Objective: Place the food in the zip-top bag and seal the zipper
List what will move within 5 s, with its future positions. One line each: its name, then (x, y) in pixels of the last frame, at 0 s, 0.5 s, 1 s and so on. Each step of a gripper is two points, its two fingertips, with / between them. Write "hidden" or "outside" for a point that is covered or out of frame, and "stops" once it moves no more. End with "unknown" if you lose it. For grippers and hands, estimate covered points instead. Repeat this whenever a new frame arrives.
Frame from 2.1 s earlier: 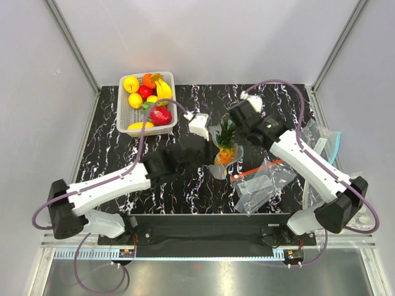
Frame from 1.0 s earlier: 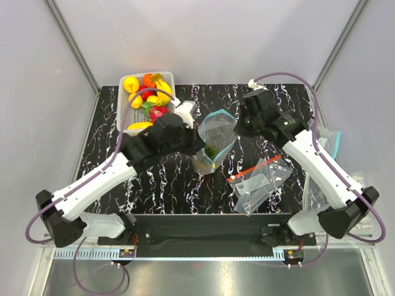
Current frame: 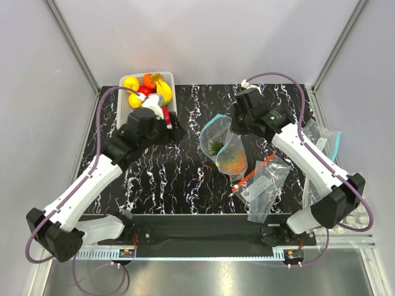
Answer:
yellow mango: hidden hidden (141, 126) (141, 128) (141, 129) (144, 129) (146, 129) (146, 128) (144, 120) (173, 121) (200, 123)
small orange pumpkin: (149, 81) (149, 81) (149, 81) (151, 83) (155, 87) stops
white plastic basket: (147, 104) (147, 104) (147, 104) (148, 106) (151, 110) stops
robot's left gripper: (167, 132)/(185, 132) (127, 117)/(146, 108) (129, 111)/(148, 108) (136, 130)/(154, 137) (134, 132)/(151, 138) (145, 135)/(154, 137) (142, 127)/(161, 124) (139, 135)/(157, 129) (140, 131)/(153, 126) (161, 123)/(175, 120) (198, 126)/(212, 130)

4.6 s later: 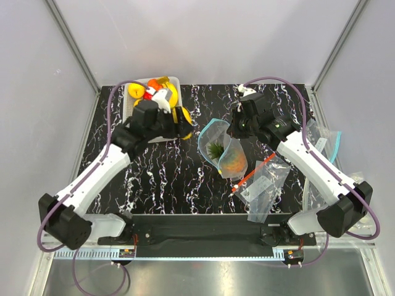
clear bag with blue zipper: (223, 149) (225, 150) (227, 150) (231, 150) (232, 150) (228, 150) (216, 147) stops
toy pineapple: (228, 158) (229, 159) (230, 159) (233, 159) (233, 161) (229, 161) (212, 159) stops
yellow mango: (183, 123) (207, 124) (220, 127) (226, 139) (225, 144) (215, 136) (202, 128) (215, 134) (218, 126) (222, 135) (222, 144)
robot's left gripper: (178, 127)/(192, 127) (204, 127)/(219, 132) (212, 127)/(227, 133) (220, 146)/(234, 154) (222, 154)/(236, 161) (212, 146)/(227, 153) (195, 132)/(210, 136) (211, 141)/(225, 148) (207, 127)/(223, 135) (212, 138)/(226, 147) (212, 142)/(228, 152)

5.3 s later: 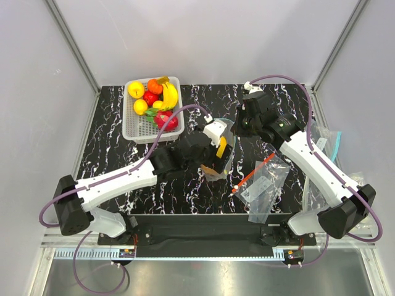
toy pineapple: (213, 162) (213, 161) (213, 161) (214, 161) (214, 159) (215, 156) stops
yellow mango: (220, 147) (219, 149) (219, 152) (219, 154) (222, 160) (225, 165) (226, 165) (226, 167) (225, 169) stops
robot's left gripper: (209, 145)/(228, 158) (208, 129)/(224, 139) (219, 140)/(225, 144) (218, 146)/(224, 150) (215, 167)/(219, 169) (200, 138)/(211, 143) (132, 111)/(154, 108) (133, 95)/(147, 83) (145, 90)/(153, 76) (148, 92)/(153, 78) (151, 88)/(153, 82)

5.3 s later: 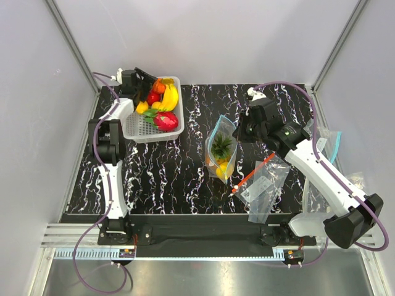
clear bag with blue zipper: (221, 149) (221, 149) (222, 148) (223, 149) (222, 148) (223, 148) (223, 148) (223, 148) (221, 148) (209, 148) (220, 152)
toy pineapple: (218, 155) (218, 155) (220, 155) (221, 155) (222, 155) (224, 154) (225, 152) (225, 152) (220, 153) (196, 155) (219, 157)
yellow mango: (223, 171) (223, 171) (223, 171) (225, 171) (226, 170) (229, 170) (230, 170) (230, 170) (226, 169) (212, 168) (224, 175)
small orange pumpkin: (158, 86) (161, 87) (160, 89) (145, 91) (193, 120) (212, 142) (221, 151) (221, 152) (220, 152) (222, 150) (222, 160)
robot's left gripper: (149, 92)/(156, 79) (159, 91)/(165, 80) (156, 96)/(160, 87) (141, 98)/(146, 90) (186, 122)/(196, 123) (211, 144)/(224, 149) (202, 141)/(224, 149) (194, 140)/(209, 144) (209, 141)/(209, 141) (221, 139)/(221, 139) (212, 147)/(212, 147)
robot's right gripper: (235, 134)/(235, 134) (235, 134)/(235, 134) (236, 135)/(236, 135) (236, 136)/(236, 136) (236, 133)/(236, 133) (237, 132)/(237, 132) (237, 132)/(237, 132) (237, 132)/(237, 132) (237, 132)/(237, 132) (228, 130)/(228, 130) (229, 138)/(229, 138)

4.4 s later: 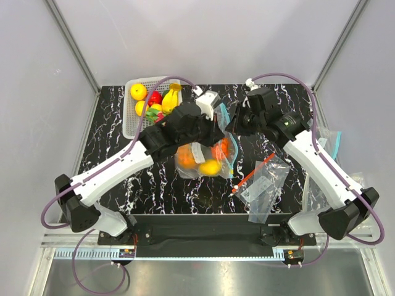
clear bag with blue zipper: (208, 148) (219, 152) (221, 152) (219, 152) (205, 150) (218, 154) (219, 154) (220, 154) (220, 153) (219, 153) (216, 154)
toy pineapple: (193, 155) (216, 157) (221, 157) (218, 156) (202, 149) (223, 157) stops
yellow mango: (210, 167) (222, 174) (223, 176) (217, 176) (196, 166) (215, 178) (216, 178) (216, 178) (215, 177) (214, 176) (203, 171)
small orange pumpkin: (222, 149) (222, 158) (221, 161) (217, 160) (210, 159) (211, 162) (212, 161) (212, 160) (211, 159) (211, 159) (207, 155)
robot's left gripper: (223, 135)/(223, 135) (212, 145)/(212, 145) (213, 145)/(213, 145) (208, 139)/(208, 139) (217, 138)/(217, 138) (197, 144)/(211, 156) (189, 170)/(200, 181) (196, 172)/(203, 180) (199, 169)/(201, 172) (200, 170)/(200, 170) (190, 157)/(190, 157)
robot's right gripper: (227, 129)/(227, 129) (229, 137)/(229, 137) (224, 139)/(233, 140) (225, 147)/(235, 148) (221, 149)/(221, 149) (223, 147)/(223, 147) (225, 146)/(225, 146) (225, 145)/(225, 145) (225, 145)/(225, 145) (225, 145)/(225, 145) (224, 145)/(235, 147)

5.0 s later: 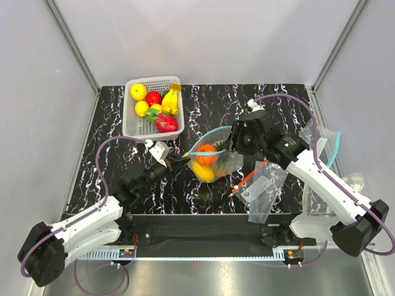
clear bag with blue zipper: (215, 154) (212, 156) (213, 158) (212, 159) (211, 160) (211, 160) (211, 160) (209, 161) (203, 166) (190, 168) (186, 169)
toy pineapple: (223, 157) (218, 161) (219, 161) (220, 160) (219, 160) (219, 160) (219, 160) (216, 163) (208, 170) (198, 175) (194, 177)
yellow mango: (202, 171) (194, 170) (194, 170) (195, 171) (193, 171) (193, 171) (193, 171) (188, 170) (181, 170) (174, 171) (171, 173)
small orange pumpkin: (207, 155) (205, 160) (206, 166) (206, 167) (205, 168) (205, 168) (205, 168) (200, 167) (193, 165) (182, 164) (177, 165)
robot's left gripper: (190, 157)/(190, 157) (188, 154)/(188, 154) (193, 159)/(193, 159) (192, 158)/(192, 158) (191, 156)/(191, 156) (191, 156)/(191, 156) (190, 156)/(190, 156) (183, 154)/(183, 154) (174, 151)/(174, 151) (158, 146)/(158, 146) (155, 149)/(155, 149)
robot's right gripper: (224, 145)/(235, 147) (224, 144)/(241, 134) (200, 156)/(204, 139) (190, 154)/(190, 145) (187, 158)/(187, 151) (186, 157)/(186, 152) (187, 153)/(187, 153) (185, 153)/(185, 153) (191, 153)/(191, 153) (201, 156)/(201, 156) (213, 160)/(213, 160)

